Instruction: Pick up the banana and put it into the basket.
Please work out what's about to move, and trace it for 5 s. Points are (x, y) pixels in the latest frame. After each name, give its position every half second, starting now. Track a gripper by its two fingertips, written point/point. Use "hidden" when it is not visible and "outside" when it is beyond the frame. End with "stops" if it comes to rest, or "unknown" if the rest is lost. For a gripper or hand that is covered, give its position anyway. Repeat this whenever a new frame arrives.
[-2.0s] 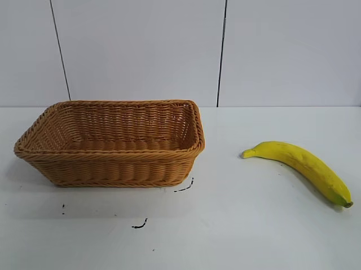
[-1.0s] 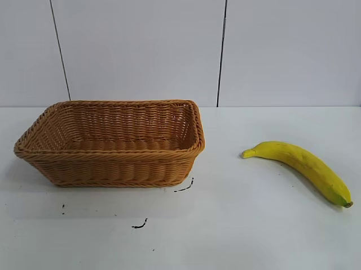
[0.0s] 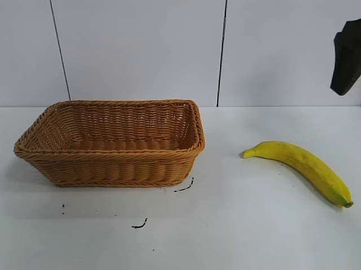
yellow banana: (303, 165) (303, 165) (303, 165) (303, 165) (303, 165) (303, 165) (302, 161) (300, 114) (288, 68) (224, 59) (157, 69)
black robot gripper: (340, 94)/(360, 89) (308, 147)/(349, 140) (293, 167)/(339, 161) (287, 169)/(331, 162) (280, 171)/(323, 161) (281, 170)/(323, 160) (294, 169)/(320, 159) (295, 123)/(318, 114) (284, 78)/(308, 69) (219, 70)/(243, 57) (154, 81)/(172, 67)

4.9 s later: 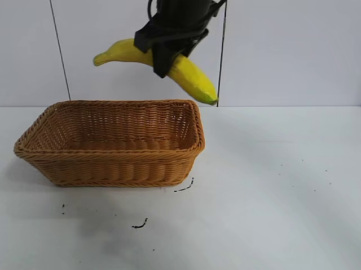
yellow banana: (162, 65) (129, 90) (120, 116) (120, 135) (120, 140) stops
black robot gripper: (161, 77)/(179, 61) (120, 99)/(136, 94) (109, 119)/(124, 114) (107, 109)/(121, 100) (128, 69)/(175, 61) (220, 58)/(269, 55) (267, 65)/(319, 65) (313, 67)/(358, 69) outside outside outside

